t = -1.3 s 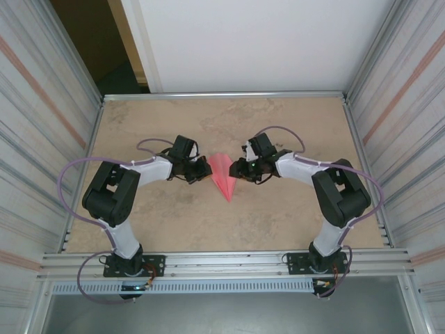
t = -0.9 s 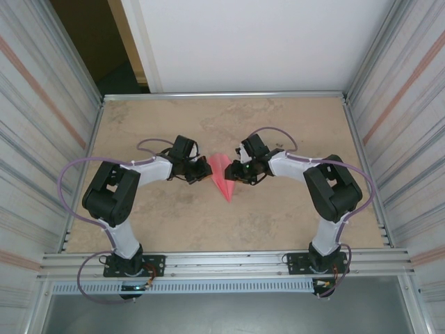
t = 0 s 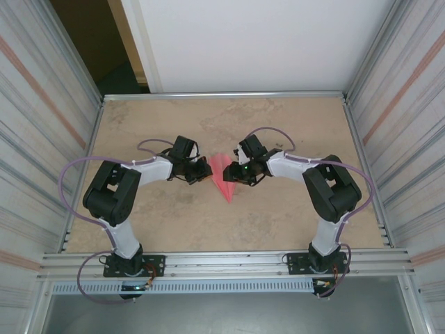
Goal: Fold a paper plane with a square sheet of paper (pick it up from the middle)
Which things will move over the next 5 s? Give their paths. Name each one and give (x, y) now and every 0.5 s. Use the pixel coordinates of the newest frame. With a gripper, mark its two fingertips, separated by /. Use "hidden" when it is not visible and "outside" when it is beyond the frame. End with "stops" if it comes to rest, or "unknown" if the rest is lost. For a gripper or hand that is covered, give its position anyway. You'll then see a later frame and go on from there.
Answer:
pink paper plane: (223, 173) (224, 174) (224, 175) (226, 173) (230, 170) (235, 152) (237, 145) (236, 144) (236, 142) stops
robot's left gripper: (212, 175)/(212, 175) (213, 175)/(214, 174) (214, 174)/(214, 174) (214, 175)/(215, 174) (196, 169)/(204, 163) (173, 177)/(189, 167) (171, 178)/(189, 168) (171, 178)/(189, 168) (171, 179)/(189, 169) (171, 179)/(189, 169) (159, 163)/(181, 154)
robot's right gripper: (224, 179)/(233, 180) (218, 182)/(227, 181) (221, 185)/(230, 184) (225, 183)/(230, 182) (230, 177)/(231, 177) (238, 150)/(239, 150) (237, 155)/(243, 154) (235, 154)/(244, 153) (236, 152)/(244, 151) (237, 149)/(245, 149) (242, 126)/(261, 126)

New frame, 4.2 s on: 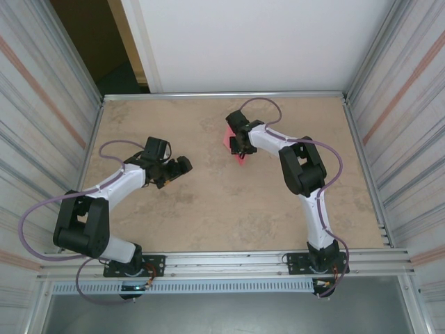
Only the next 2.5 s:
robot's left gripper: (171, 179)/(189, 169) (168, 176)/(187, 166) (147, 156)/(170, 147) (121, 169)/(146, 163) (130, 162)/(154, 161) (136, 154)/(159, 155)
robot's right gripper: (237, 150)/(245, 150) (236, 148)/(247, 147) (271, 119)/(297, 122) (313, 159)/(337, 169) (304, 154)/(327, 159) (300, 155)/(323, 158)

